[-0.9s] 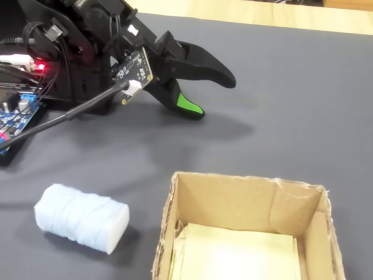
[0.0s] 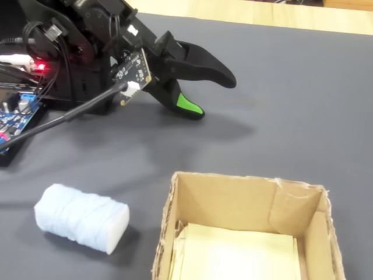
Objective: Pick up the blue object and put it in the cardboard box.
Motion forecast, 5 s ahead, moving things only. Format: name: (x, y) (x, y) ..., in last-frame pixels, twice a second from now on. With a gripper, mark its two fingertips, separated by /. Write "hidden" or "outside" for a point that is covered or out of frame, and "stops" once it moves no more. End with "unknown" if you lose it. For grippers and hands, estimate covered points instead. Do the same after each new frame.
black gripper with green pad: (233, 85)/(202, 116) (233, 85)/(202, 116) (233, 86)/(202, 116) (231, 88)/(202, 115) (221, 98)/(201, 111) (211, 109)/(200, 106) (183, 128)/(189, 115) (143, 158)/(166, 136) (98, 195)/(131, 169) (70, 224)/(105, 193) (79, 236)/(102, 211)

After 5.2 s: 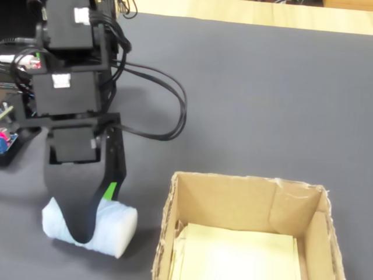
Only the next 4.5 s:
light blue yarn roll: (90, 225) (89, 194) (148, 158) (217, 164) (258, 228) (241, 259) stops
black gripper with green pad: (83, 240)/(101, 218) (86, 206)/(100, 191) (155, 161)/(146, 164) (229, 144)/(204, 159) (287, 131)/(255, 154) (287, 92)/(251, 119) (257, 90)/(221, 115) (235, 89)/(202, 117) stops

